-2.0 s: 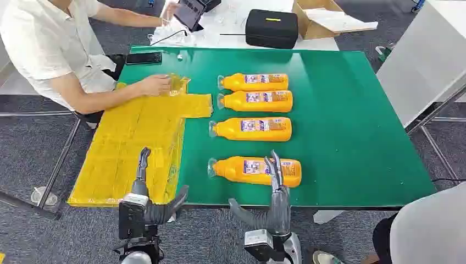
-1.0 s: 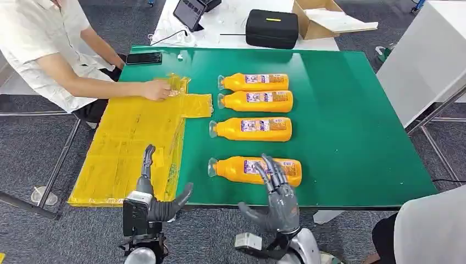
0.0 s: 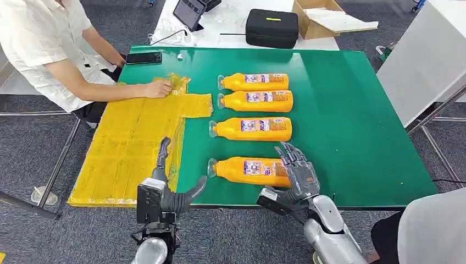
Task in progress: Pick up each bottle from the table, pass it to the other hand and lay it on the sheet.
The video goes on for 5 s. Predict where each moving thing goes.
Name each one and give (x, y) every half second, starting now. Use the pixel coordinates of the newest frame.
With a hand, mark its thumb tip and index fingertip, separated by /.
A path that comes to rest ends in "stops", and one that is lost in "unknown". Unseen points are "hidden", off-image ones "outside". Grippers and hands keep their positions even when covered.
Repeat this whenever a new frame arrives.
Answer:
orange detergent bottle: (256, 170) (256, 170) (256, 170) (257, 169) (258, 162) (250, 160) (231, 161) (208, 162) (200, 160) (187, 167) (182, 167)
left robot hand: (205, 176)/(167, 138) (210, 178)/(174, 138) (210, 180)/(175, 139) (210, 181)/(175, 140) (209, 180)/(174, 141) (210, 184)/(179, 149) (211, 185)/(182, 153) (211, 183)/(182, 152) (208, 181)/(180, 149) (204, 173)/(179, 141) (204, 171)/(183, 137)
right robot hand: (269, 187)/(276, 147) (267, 187)/(276, 152) (270, 187)/(276, 152) (274, 186)/(277, 152) (279, 182)/(280, 151) (272, 184)/(274, 153) (253, 188)/(257, 155) (232, 191)/(236, 156) (221, 192)/(226, 157) (209, 197)/(214, 162) (203, 199)/(209, 163)

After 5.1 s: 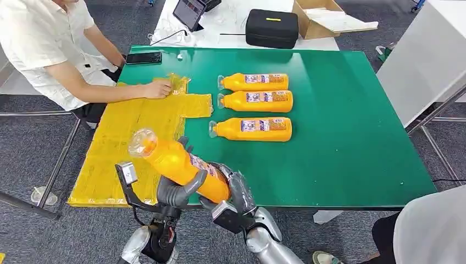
orange detergent bottle: (181, 167) (167, 160) (118, 144) (134, 151) (149, 158) (157, 154) stops
orange detergent bottle: (252, 129) (252, 129) (252, 129) (252, 129) (252, 129) (252, 129) (252, 129) (254, 134) (260, 146) (265, 158) (267, 165)
white and black handheld controller: hidden hidden (421, 110) (406, 122) (391, 134) (388, 137) (390, 136) hidden hidden hidden hidden
left robot hand: (205, 171)/(184, 137) (185, 163)/(166, 139) (133, 157)/(113, 126) (148, 160)/(134, 133) (163, 164)/(156, 140) (168, 161)/(165, 134) (168, 160)/(166, 134) (170, 160)/(162, 133) (176, 159)/(154, 133) (181, 159)/(146, 133) (193, 162)/(156, 134)
right robot hand: (202, 199)/(208, 163) (194, 209)/(208, 159) (237, 203)/(256, 151) (248, 198)/(265, 147) (258, 193)/(273, 143) (263, 189)/(275, 142) (265, 189)/(276, 142) (261, 193)/(274, 145) (255, 194)/(273, 148) (250, 195)/(272, 150) (280, 179)/(300, 142)
human hand (seated person's right) on the left: (169, 83)/(171, 90) (170, 83)/(172, 90) (169, 83)/(171, 90) (170, 83)/(172, 90) (170, 84)/(173, 90) (171, 84)/(174, 91) (171, 84)/(174, 91) (179, 96)/(184, 101) (202, 125)/(209, 128) (225, 155)/(235, 155) (228, 143)/(231, 158)
middle human hand (seated person's left): (125, 61)/(125, 67) (125, 61)/(125, 67) (120, 68)/(119, 74) stops
human hand with red bracelet on the right: outside outside (425, 79)/(402, 82) (405, 92)/(385, 96) (385, 105)/(369, 111) (381, 110)/(365, 116) (414, 90)/(398, 100) (461, 62)/(445, 77) outside outside outside

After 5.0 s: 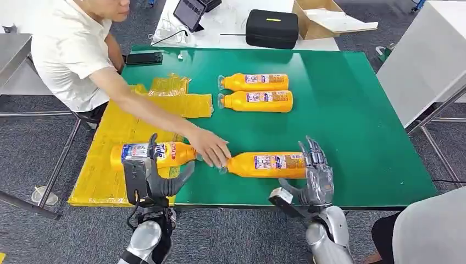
orange detergent bottle: (157, 154) (151, 148) (159, 82) stops
orange detergent bottle: (267, 165) (267, 165) (267, 165) (267, 161) (267, 157) (267, 153) (258, 155) (235, 160) (213, 165) (201, 167) (197, 165)
white and black handheld controller: hidden hidden (453, 58) (449, 58) (445, 69) (447, 66) (457, 48) hidden hidden hidden hidden
left robot hand: (193, 162)/(156, 134) (196, 167)/(161, 139) (188, 159)/(149, 136) (185, 156)/(146, 135) (187, 155)/(149, 134) (191, 155)/(153, 132) (197, 159)/(160, 135) (206, 168)/(169, 145) (215, 177)/(178, 155) (218, 176)/(179, 157) (216, 170)/(176, 154)
right robot hand: (280, 179)/(300, 142) (282, 184)/(296, 147) (272, 186)/(282, 147) (275, 179)/(283, 141) (274, 172)/(282, 140) (273, 166)/(279, 141) (266, 170)/(271, 145) (244, 180)/(249, 153) (222, 190)/(227, 161) (208, 195)/(216, 165) (201, 197)/(214, 166)
human hand (seated person's right) on the left: (228, 143)/(231, 158) (157, 138)/(155, 154) (164, 72)/(173, 79) (162, 84)/(168, 94) (160, 100)/(165, 107) (161, 103)/(167, 109) (161, 104)/(167, 109) (161, 102)/(166, 108) stops
human hand with red bracelet on the right: outside (465, 57)/(460, 42) (453, 64)/(433, 53) (445, 65)/(433, 52) (439, 75)/(431, 63) (445, 69)/(432, 61) (462, 47)/(444, 43) outside outside outside outside

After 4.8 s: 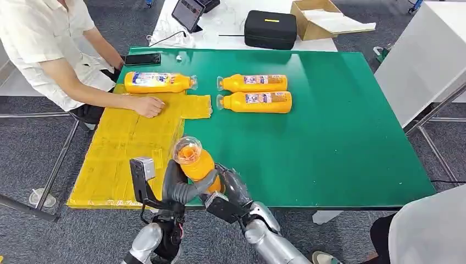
orange detergent bottle: (198, 166) (196, 163) (189, 169) (152, 149) (144, 156) (151, 162) (159, 158) (159, 158) (157, 160) (146, 125) (151, 105)
orange detergent bottle: (256, 101) (256, 101) (256, 101) (256, 101) (258, 107) (262, 148) (263, 158) (263, 158) (263, 158) (263, 158) (266, 151)
white and black handheld controller: hidden hidden hidden (431, 117) (408, 127) (413, 137) (416, 145) (444, 132) (462, 146) hidden (465, 40)
left robot hand: (216, 171)/(177, 155) (215, 167)/(174, 152) (203, 161)/(164, 151) (173, 147)/(135, 132) (174, 156)/(160, 135) (181, 167)/(179, 143) (188, 165)/(189, 141) (188, 165)/(189, 141) (186, 167)/(183, 139) (186, 172)/(187, 131) (202, 182)/(202, 139)
right robot hand: (203, 195)/(214, 166) (198, 198)/(213, 167) (202, 193)/(222, 149) (236, 177)/(264, 138) (247, 170)/(281, 134) (239, 175)/(270, 138) (235, 178)/(266, 141) (237, 180)/(266, 143) (233, 195)/(239, 155) (257, 177)/(264, 139) (272, 163)/(285, 128)
human hand (seated person's right) on the left: (159, 100)/(165, 106) (159, 100)/(165, 106) (159, 100)/(165, 106) (170, 94)/(174, 100) (219, 100)/(221, 109) (227, 137)/(230, 148) (230, 110)/(237, 120) (151, 106)/(158, 115) (121, 125)/(125, 134) (122, 112)/(120, 122) (129, 88)/(128, 98)
human hand with red bracelet on the right: outside outside outside (430, 87)/(407, 90) (407, 96)/(388, 103) (407, 105)/(389, 115) (406, 115)/(389, 125) (447, 95)/(426, 98) (464, 100)/(449, 106) outside outside

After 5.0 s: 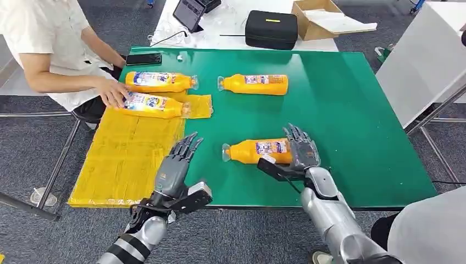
orange detergent bottle: (266, 151) (265, 151) (265, 151) (264, 151) (255, 152) (245, 153) (225, 159) (217, 164) (203, 169) (200, 164) (199, 163)
white and black handheld controller: (465, 40) (464, 44) (463, 48) (462, 53) hidden hidden hidden hidden hidden hidden hidden
left robot hand: (202, 182)/(202, 139) (206, 181)/(206, 138) (210, 180)/(209, 138) (214, 179)/(213, 137) (213, 182)/(204, 149) (211, 186)/(196, 160) (212, 183)/(196, 159) (213, 182)/(194, 157) (215, 177)/(193, 143) (214, 171)/(196, 141) (212, 167)/(195, 143)
right robot hand: (272, 163)/(285, 128) (273, 163)/(282, 131) (275, 163)/(280, 134) (277, 163)/(277, 137) (265, 169)/(269, 140) (254, 175)/(260, 143) (236, 184)/(242, 149) (228, 189)/(234, 154) (216, 199)/(222, 164) (214, 192)/(218, 158) (210, 194)/(213, 154)
human hand (seated person's right) on the left: (129, 88)/(128, 98) (124, 98)/(124, 107) (120, 108)/(120, 116) (115, 117)/(116, 125) (114, 116)/(115, 124) (112, 115)/(113, 123) (114, 115)/(115, 123) (115, 115)/(117, 123) (118, 116)/(120, 123) stops

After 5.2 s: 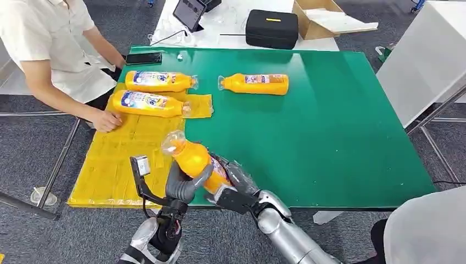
orange detergent bottle: (198, 163) (180, 159) (163, 155) (145, 150) (153, 154) (162, 157) (164, 157) (164, 157) (149, 133) (146, 123) (146, 123)
orange detergent bottle: (254, 83) (257, 104) (259, 125) (262, 147) (264, 154) (267, 160) stops
white and black handheld controller: hidden hidden hidden (404, 137) (414, 143) (424, 149) (430, 143) hidden hidden (463, 30) (464, 21)
left robot hand: (211, 166)/(194, 144) (197, 165)/(185, 140) (183, 163)/(175, 135) (169, 162)/(166, 130) (174, 162)/(173, 135) (178, 162)/(181, 140) (183, 163)/(181, 137) (186, 171)/(170, 132) (187, 163)/(153, 127) (203, 177)/(164, 141) (210, 180)/(174, 144)
right robot hand: (208, 198)/(211, 154) (231, 191)/(241, 143) (254, 185)/(271, 132) (277, 178)/(301, 121) (271, 180)/(292, 124) (264, 183)/(283, 127) (262, 183)/(281, 129) (245, 189)/(268, 136) (258, 189)/(275, 150) (278, 187)/(294, 151) (280, 176)/(295, 143)
human hand (seated person's right) on the left: (119, 116)/(121, 123) (160, 122)/(158, 130) (202, 128)/(195, 137) (243, 134)/(232, 144) (203, 94)/(199, 104) (162, 54)/(167, 63) (105, 98)/(106, 107) (141, 139)/(131, 156) (126, 116)/(120, 129) (119, 97)/(118, 109) (124, 54)/(126, 62)
human hand with red bracelet on the right: outside outside outside (400, 104)/(382, 112) (409, 108)/(391, 117) (418, 112)/(400, 123) (422, 104)/(406, 113) outside outside outside outside

